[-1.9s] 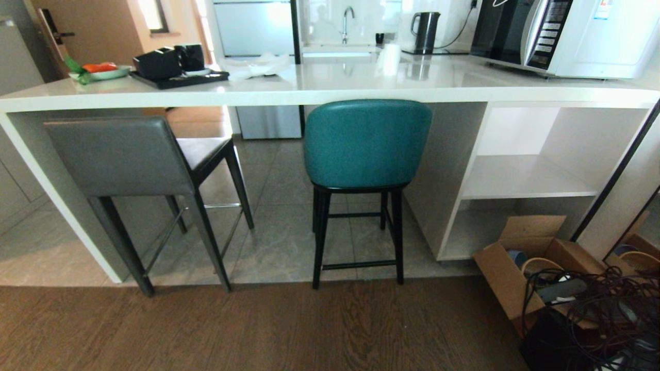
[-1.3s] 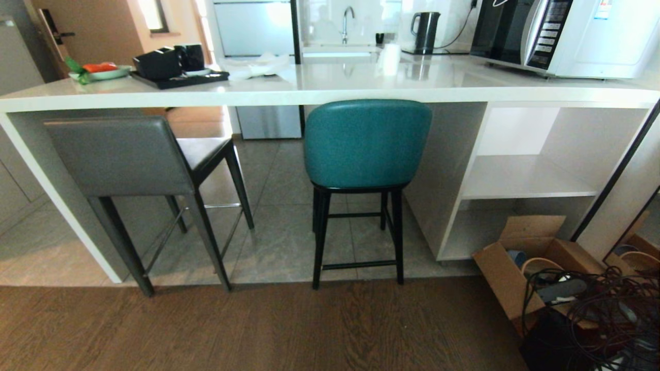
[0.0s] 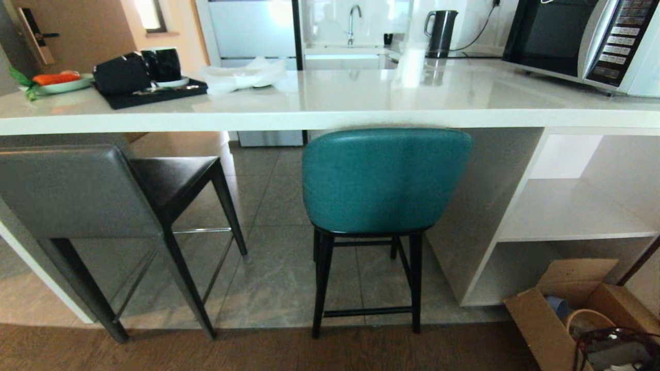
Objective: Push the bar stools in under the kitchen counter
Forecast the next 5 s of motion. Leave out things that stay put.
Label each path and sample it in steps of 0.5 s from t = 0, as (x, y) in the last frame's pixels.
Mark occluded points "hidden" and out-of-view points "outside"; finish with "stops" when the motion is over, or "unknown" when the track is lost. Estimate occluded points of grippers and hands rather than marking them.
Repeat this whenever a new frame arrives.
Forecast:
teal bar stool: (381, 204) (393, 228) (405, 250) (406, 251) (391, 251) (365, 251) (354, 250) stops
robot's left gripper: outside outside outside outside outside outside outside outside (61, 303) (147, 268) (187, 247)
robot's right gripper: outside outside outside outside outside outside outside outside (636, 302) (523, 267) (490, 244)

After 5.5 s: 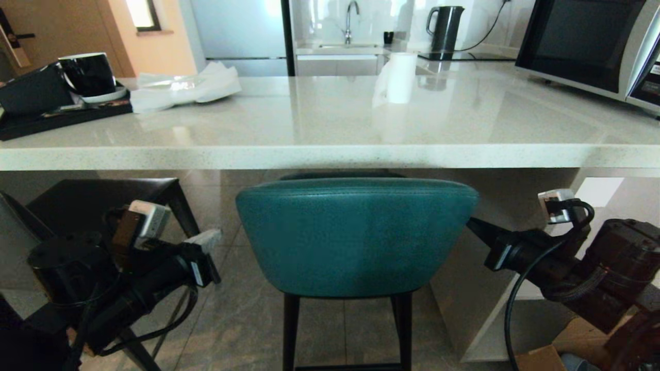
robot's left gripper: (210, 233) (237, 219) (246, 210) (258, 210) (255, 218) (247, 222) stops
robot's right gripper: (481, 221) (468, 204) (451, 202) (443, 211) stops

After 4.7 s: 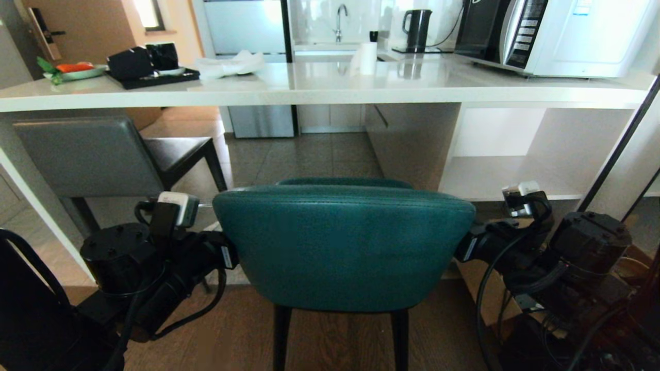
teal bar stool: (343, 256) (344, 249) (343, 248) (343, 256) (348, 261) (352, 262) (344, 266) (343, 270) stops
robot's left gripper: (244, 221) (246, 217) (254, 214) (245, 238) (249, 241) (249, 240) (236, 238) (236, 256) (224, 253) (221, 253) (194, 245)
robot's right gripper: (440, 213) (439, 208) (430, 200) (438, 219) (447, 218) (458, 216) (448, 230) (451, 234) (456, 231) (490, 220) (504, 218)

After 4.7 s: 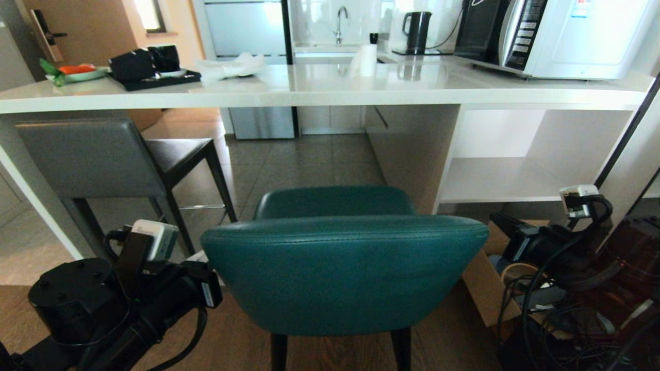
robot's left gripper: (218, 252) (172, 236) (153, 225) (71, 196) outside stops
robot's right gripper: (503, 215) (505, 221) (517, 220) (568, 218) outside outside stops

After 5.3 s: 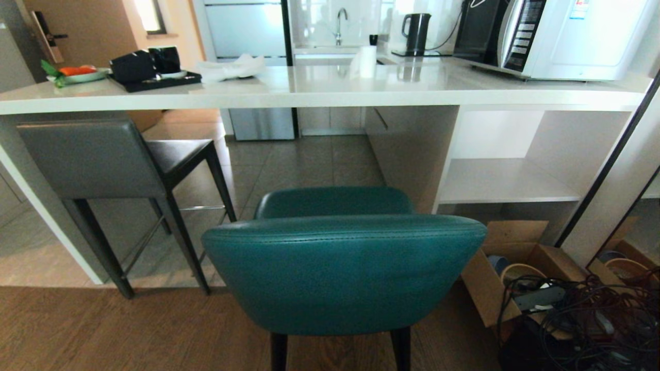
teal bar stool: (343, 271) (384, 271) (425, 270) (463, 269) (501, 269) (534, 268) (551, 266) (568, 264) (584, 261) (591, 260) (599, 270)

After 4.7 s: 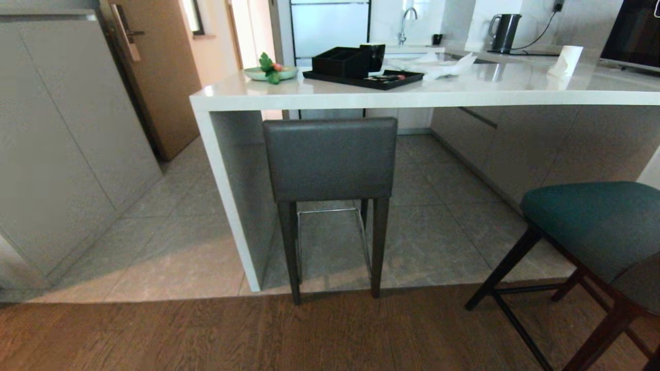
teal bar stool: (593, 261) (604, 278) (616, 300) (637, 326) (652, 343) (655, 345) (655, 345) (655, 345) hidden hidden hidden
robot's left gripper: outside outside outside outside outside outside (5, 306) (139, 272) (176, 279) (204, 250) (209, 260)
robot's right gripper: outside outside outside outside outside outside outside (644, 283) (593, 293) (559, 261) (535, 258)

